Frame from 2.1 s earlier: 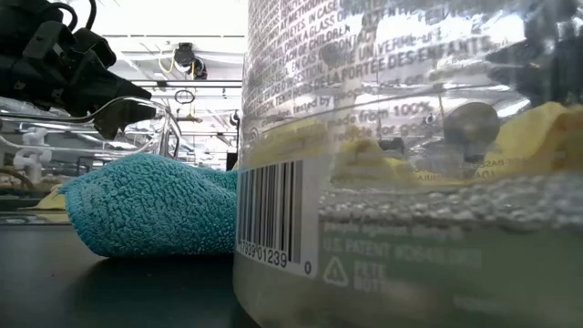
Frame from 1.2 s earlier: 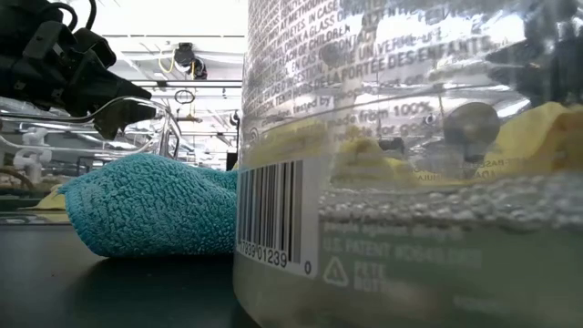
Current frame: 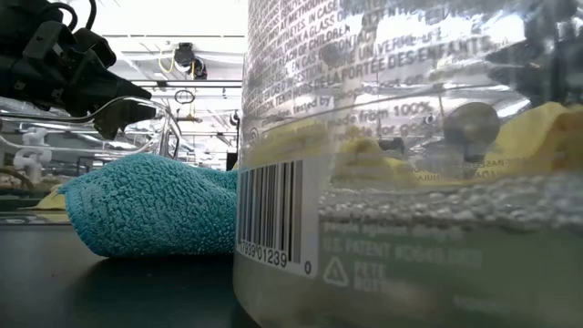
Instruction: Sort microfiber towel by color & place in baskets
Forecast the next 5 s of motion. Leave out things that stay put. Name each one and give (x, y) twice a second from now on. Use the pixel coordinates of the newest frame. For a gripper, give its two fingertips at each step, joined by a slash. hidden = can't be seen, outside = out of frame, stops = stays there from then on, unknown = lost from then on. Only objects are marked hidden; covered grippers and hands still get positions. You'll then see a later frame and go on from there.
robot's right gripper: (489, 71)/(487, 58) (489, 71)/(487, 58) (489, 71)/(487, 58) (493, 65)/(490, 53) outside outside outside outside outside/(504, 1) (577, 77)/(518, 78) (569, 174)/(524, 155)

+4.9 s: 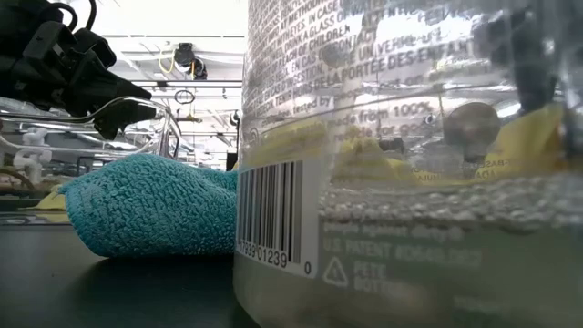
yellow microfiber towel: (532, 148) (519, 141) (506, 134) (360, 92) (248, 44) (169, 21) (122, 45) (110, 86) (102, 111) (96, 126) (95, 126)
robot's right gripper: (581, 159)/(530, 141) (542, 167)/(536, 165) (511, 150)/(511, 150) outside outside outside outside outside (123, 28)/(133, 36) (131, 40)/(151, 59) (161, 52)/(167, 62)

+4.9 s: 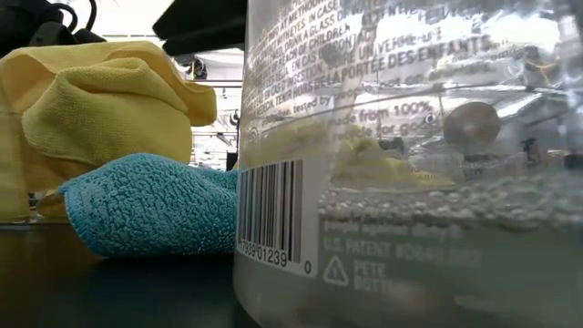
yellow microfiber towel: (96, 126) (94, 127) (91, 121) (79, 101) (73, 108) (74, 136) (75, 148) (75, 148) (77, 148) (111, 149) (112, 149)
clear plastic basket: (77, 164) (77, 164) (77, 164) (77, 164) (77, 164) (76, 164) (76, 164) (76, 164) (77, 164) (104, 159) (108, 159)
robot's right gripper: (161, 39)/(168, 54) (150, 74)/(154, 74) (134, 67)/(135, 67) outside (118, 50)/(118, 50) (125, 102)/(128, 102) (137, 66)/(144, 68) (149, 91)/(148, 92) (149, 111)/(148, 110) (147, 92)/(147, 92) (148, 86)/(147, 87)

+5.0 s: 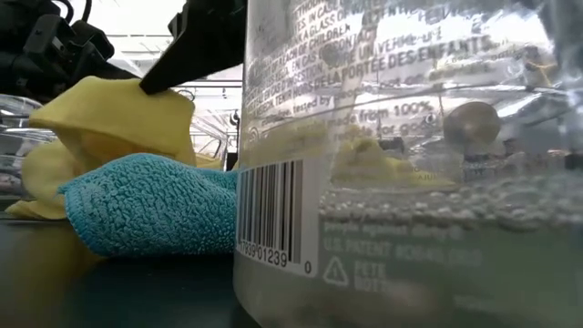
yellow microfiber towel: (112, 149) (109, 149) (102, 141) (105, 155) (108, 165) stops
robot's left gripper: (160, 101)/(150, 85) (160, 101)/(150, 85) (160, 101)/(150, 85) (160, 102)/(150, 85) (160, 101)/(150, 85) (161, 102)/(152, 86) (167, 96)/(164, 82) (159, 98)/(165, 95) (152, 149)/(164, 152) (144, 183)/(158, 186) (156, 175)/(157, 175)
robot's right gripper: (148, 86)/(147, 87) (149, 88)/(149, 88) (133, 69)/(133, 69) (150, 135)/(150, 135) (154, 129)/(155, 129) (167, 68)/(170, 67) (253, 23)/(247, 30) outside outside outside outside

